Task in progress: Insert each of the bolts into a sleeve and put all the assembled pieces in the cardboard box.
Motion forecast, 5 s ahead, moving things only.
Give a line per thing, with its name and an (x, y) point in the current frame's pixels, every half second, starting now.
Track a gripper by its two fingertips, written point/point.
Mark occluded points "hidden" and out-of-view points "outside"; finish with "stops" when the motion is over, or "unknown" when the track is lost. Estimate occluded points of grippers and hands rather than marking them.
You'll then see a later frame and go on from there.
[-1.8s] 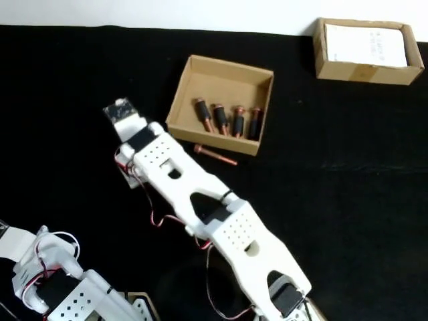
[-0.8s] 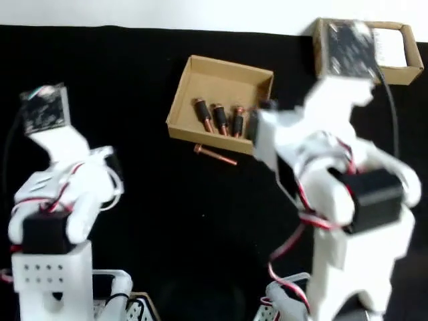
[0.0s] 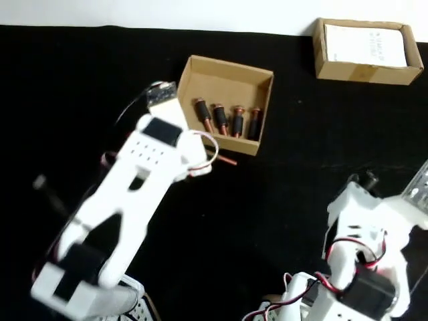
copper bolt: (215, 155) (215, 155) (214, 158) (205, 150) (208, 139) (224, 128) (244, 118) (258, 108) (266, 108) (263, 122) (267, 134)
black sleeve: (368, 181) (359, 194) (362, 187) (338, 195) (318, 185) (292, 164) (270, 151) (270, 149) hidden hidden hidden
left gripper: (183, 152)/(201, 144) (200, 160)/(211, 144) (199, 158)/(207, 146) (197, 143)/(206, 137) (204, 127)/(213, 126) (220, 115)/(231, 116) (240, 106)/(252, 111) (253, 98)/(266, 103) (262, 97)/(275, 102) (259, 112)/(272, 116) (240, 131)/(252, 135)
right gripper: (357, 178)/(374, 187) (349, 189)/(367, 199) (352, 182)/(370, 192) (328, 191)/(347, 199) (308, 184)/(327, 189) (283, 164)/(302, 167) (261, 152)/(279, 152) (261, 150)/(279, 149) (257, 151)/(275, 150) (254, 153)/(272, 152) (260, 149)/(278, 149)

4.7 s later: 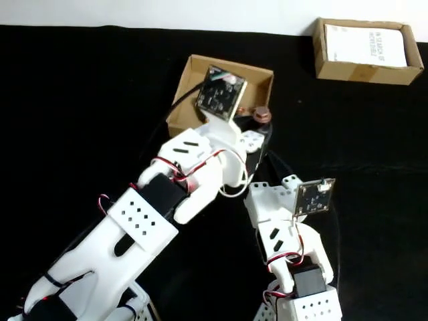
copper bolt: (260, 130) (272, 137) (283, 144) (284, 112) (268, 90) (253, 91) hidden hidden hidden (242, 121) (242, 121)
black sleeve: hidden hidden (286, 145) (284, 110) (275, 85) hidden hidden hidden hidden (243, 118) (243, 118)
left gripper: (255, 121)/(268, 125) (230, 137)/(241, 141) (206, 153)/(214, 157) (154, 166)/(162, 166) (127, 167)/(134, 167) (124, 169)/(131, 169) (124, 177)/(132, 177) (122, 184)/(129, 184) (118, 191)/(126, 190) (114, 197)/(122, 197) (112, 205)/(120, 204)
right gripper: (254, 153)/(272, 152) (264, 147)/(282, 147) (273, 141)/(292, 142) (274, 106)/(293, 108) (260, 83)/(277, 86) (245, 91)/(259, 93) (240, 110)/(253, 110) (246, 127)/(258, 128) (260, 145)/(270, 146) (273, 162)/(283, 164) (275, 181)/(284, 182)

